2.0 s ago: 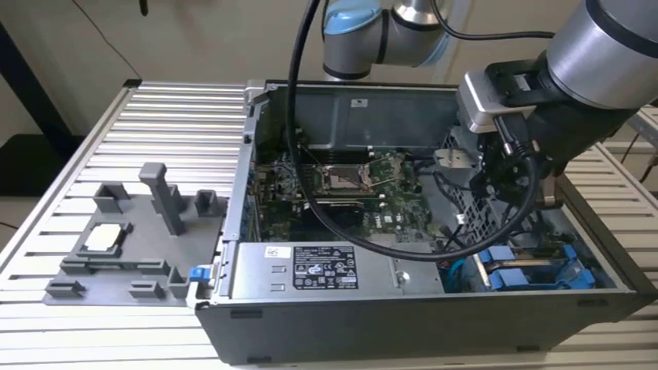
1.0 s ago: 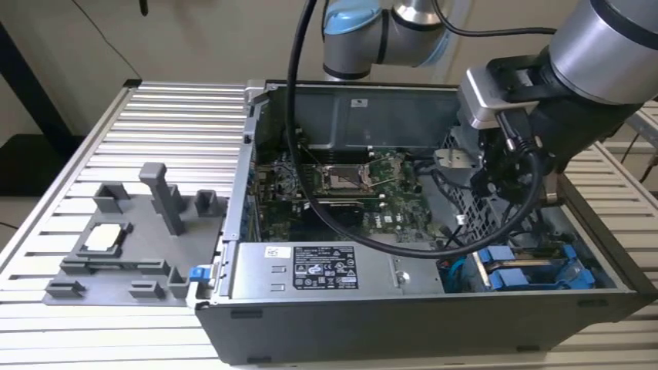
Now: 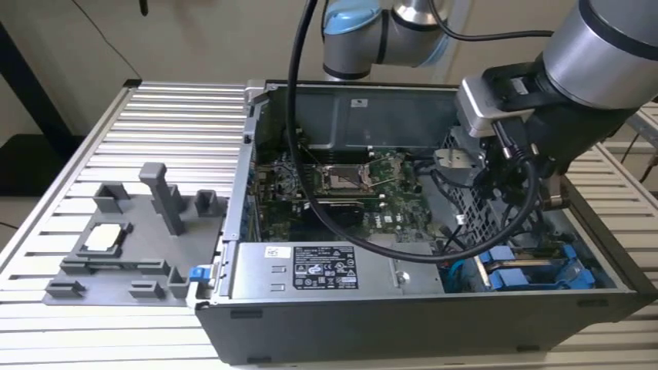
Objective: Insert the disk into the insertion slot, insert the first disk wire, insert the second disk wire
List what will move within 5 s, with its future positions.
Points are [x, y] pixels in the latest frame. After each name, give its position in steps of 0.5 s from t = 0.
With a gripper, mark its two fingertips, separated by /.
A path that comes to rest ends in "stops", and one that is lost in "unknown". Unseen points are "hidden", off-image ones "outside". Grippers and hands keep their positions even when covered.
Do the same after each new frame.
black disk cable with white tag: [452, 196] [453, 196] [454, 197] [455, 198] [461, 201] [471, 206] [478, 211] [483, 214] [485, 215] stops
gripper: [484, 182]/[489, 194] [484, 182]/[489, 194] [485, 186]/[487, 191] [485, 188]/[487, 192] [491, 196]/[493, 201] [503, 202]/[506, 206] [515, 209]/[518, 214] [521, 217]/[524, 222] [524, 221]/[526, 226] [525, 223]/[528, 228] [532, 228]/[534, 233]

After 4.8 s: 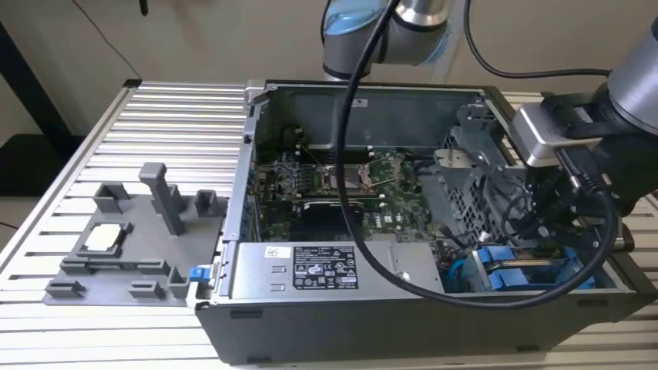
gripper: [529, 226]/[532, 231] [534, 229]/[537, 234] [534, 232]/[537, 237] [536, 234]/[539, 239] [538, 235]/[540, 240] [538, 237]/[540, 242] [537, 239]/[539, 243] [536, 240]/[538, 245] stops

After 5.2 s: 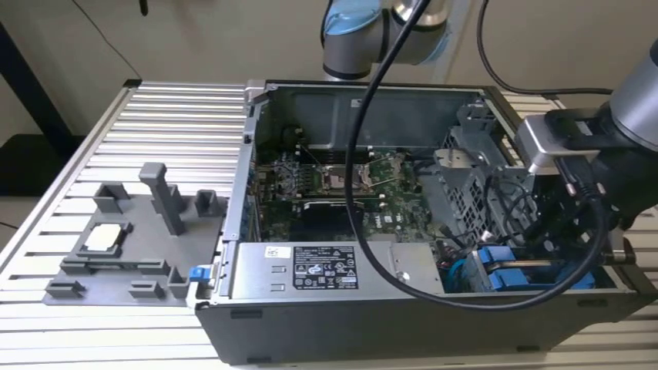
black disk cable with white tag: [493, 219] [493, 218] [483, 211] [467, 199] stops
gripper: [534, 235]/[539, 247] [534, 235]/[539, 246] [535, 233]/[540, 244] [541, 223]/[546, 235] [535, 215]/[540, 227] [518, 212]/[523, 224] [500, 205]/[504, 217] [489, 195]/[492, 206] [486, 191]/[489, 202] stops

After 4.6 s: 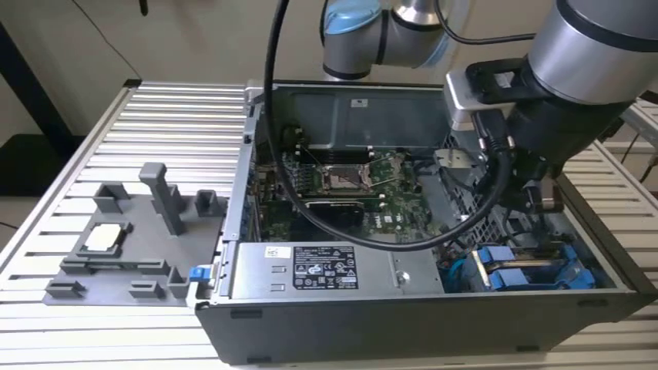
black disk cable with white tag: [463, 197] [463, 197] [464, 197] [465, 197] [465, 197] [469, 200] [473, 205] [477, 209] [481, 211] [485, 214] [488, 216]
gripper: [488, 188]/[491, 199] [486, 191]/[491, 201] [486, 193]/[491, 203] [490, 196]/[492, 200] [492, 197]/[494, 201] [494, 206]/[497, 210] [499, 217]/[502, 221] [502, 221]/[504, 226] [507, 225]/[509, 230] [513, 230]/[516, 235] [518, 235]/[520, 239]

